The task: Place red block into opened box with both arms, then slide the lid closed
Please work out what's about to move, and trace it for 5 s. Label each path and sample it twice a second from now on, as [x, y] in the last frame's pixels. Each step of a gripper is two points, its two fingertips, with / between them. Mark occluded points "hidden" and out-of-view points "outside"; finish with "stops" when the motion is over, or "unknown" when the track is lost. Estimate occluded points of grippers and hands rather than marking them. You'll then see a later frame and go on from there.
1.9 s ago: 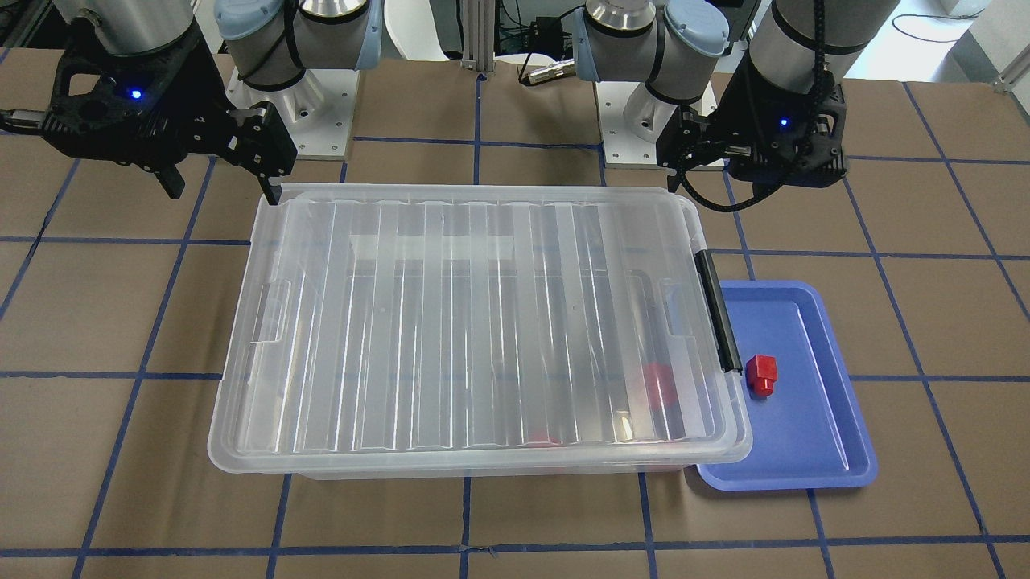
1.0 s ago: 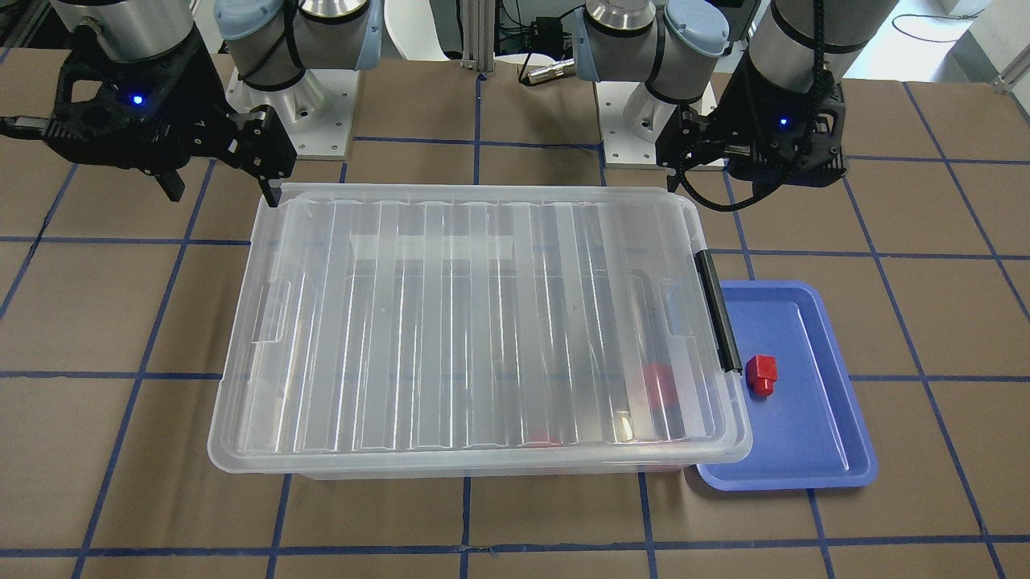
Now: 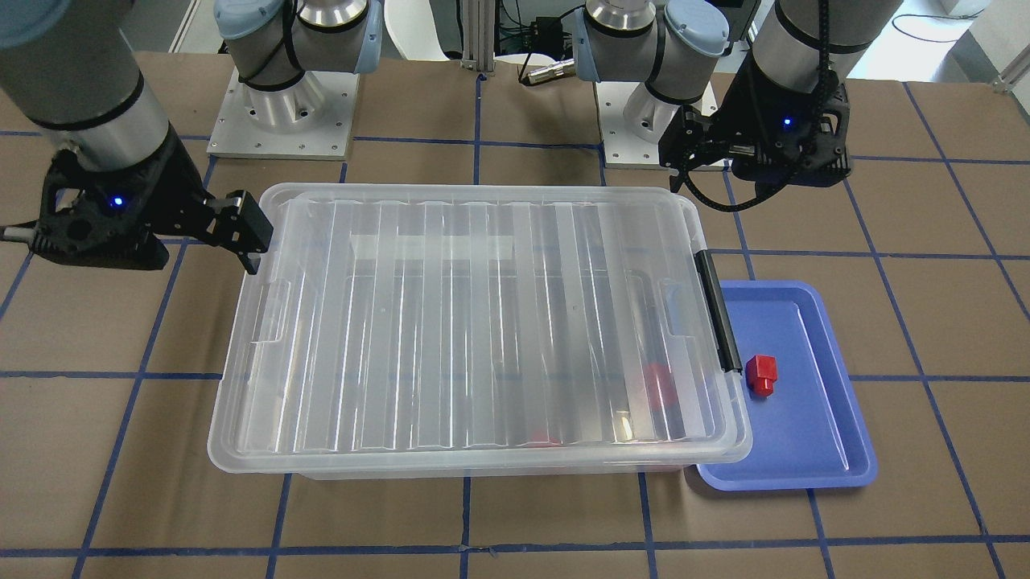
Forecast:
clear plastic lid: [478, 322] [478, 322] [478, 322] [469, 322] [430, 321] [391, 320] [347, 320] [321, 319] [311, 318] [306, 318] [301, 318]
robot's left gripper: [753, 195]/[675, 189] [758, 195]/[680, 189] [759, 195]/[681, 189] [767, 198]/[691, 193] [819, 221]/[746, 218] [866, 264]/[798, 258] [863, 305]/[800, 295] [831, 339]/[773, 330] [816, 362]/[761, 352] [798, 377]/[747, 370] [783, 378]/[746, 374]
robot's right gripper: [251, 264]/[167, 259] [273, 310]/[196, 311] [267, 323]/[193, 326] [258, 326]/[185, 330] [221, 330]/[147, 333] [168, 329]/[93, 332] [115, 325]/[39, 324] [85, 320]/[10, 319] [69, 317]/outside [63, 314]/outside [27, 282]/outside

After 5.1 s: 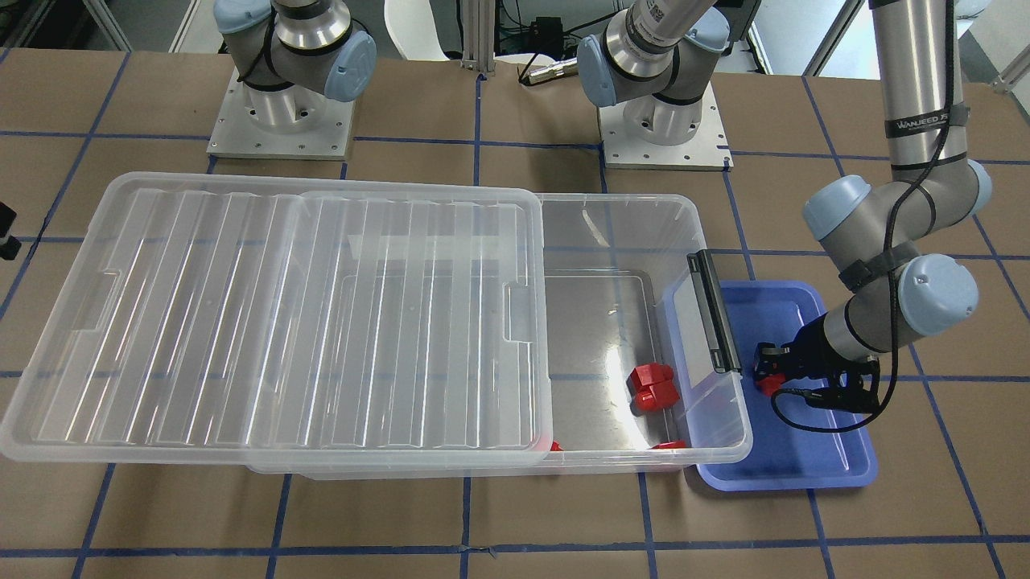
red block: [769, 380] [776, 361] [782, 343] [769, 328] [688, 326] [627, 329] [618, 344] [609, 358] [602, 360] [596, 358] [595, 354]
robot's left gripper: [777, 379]/[752, 376] [810, 382]/[788, 379] [842, 348]/[817, 346] [741, 314]/[714, 313] [656, 310]/[630, 311] [633, 324]/[610, 325] [623, 342]/[602, 343] [617, 354]/[596, 355] [607, 351]/[586, 352] [605, 350]/[584, 351] [621, 349]/[575, 351]
robot's right gripper: [14, 255]/outside [25, 185]/outside [185, 199]/[95, 190] [268, 229]/[180, 221] [269, 239]/[180, 232] stops

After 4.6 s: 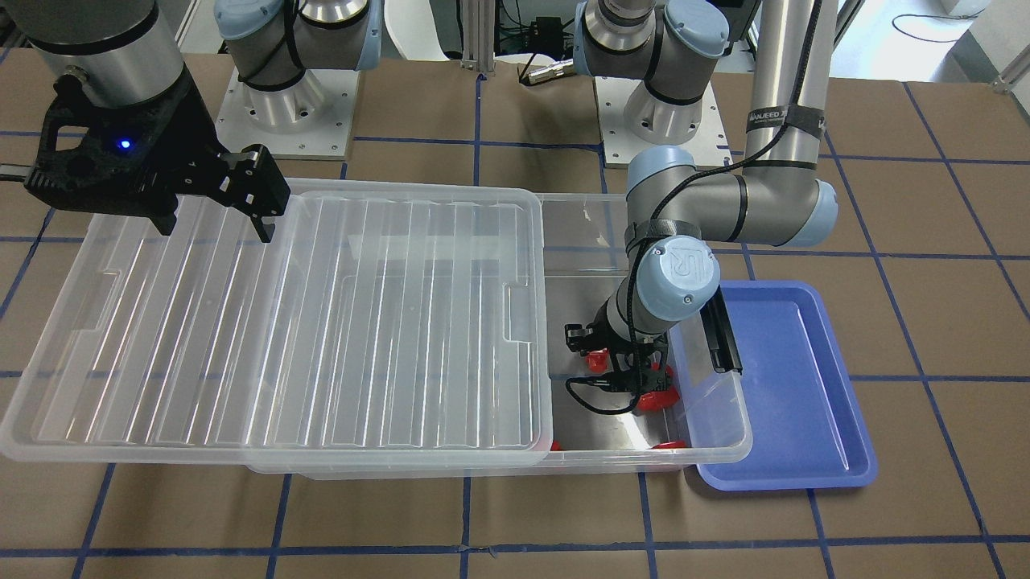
clear plastic lid: [299, 318] [299, 318] [299, 318] [299, 318] [299, 318] [299, 318] [299, 318] [299, 318] [306, 319] [336, 320] [375, 322]
robot's left gripper: [607, 350]/[584, 351] [625, 349]/[574, 350] [648, 337]/[586, 338] [681, 292]/[611, 293] [729, 226]/[655, 228] [758, 198]/[684, 200] [757, 196]/[683, 197] [759, 198]/[685, 199] [756, 198]/[683, 199] [740, 196]/[667, 195] [743, 193]/[670, 192]
robot's right gripper: [265, 236]/[175, 228] [265, 235]/[175, 228] [262, 235]/[173, 228] [187, 239]/[93, 236] [30, 233]/outside outside outside [27, 291]/outside [54, 294]/outside [86, 302]/[14, 305] [131, 311]/[59, 313]

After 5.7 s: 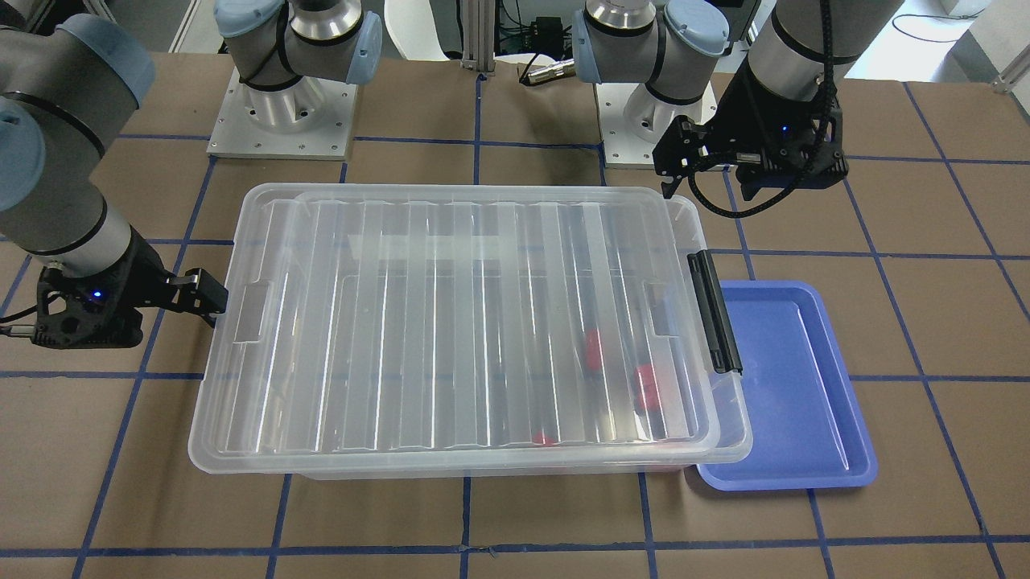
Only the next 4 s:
clear plastic lid: [459, 322] [472, 322] [481, 322] stops
robot's right gripper: [211, 320]/[139, 322] [237, 324]/[164, 326] [213, 326]/[135, 328] [173, 243]/[81, 244] [223, 197]/[130, 198] [288, 202]/[199, 203] stops

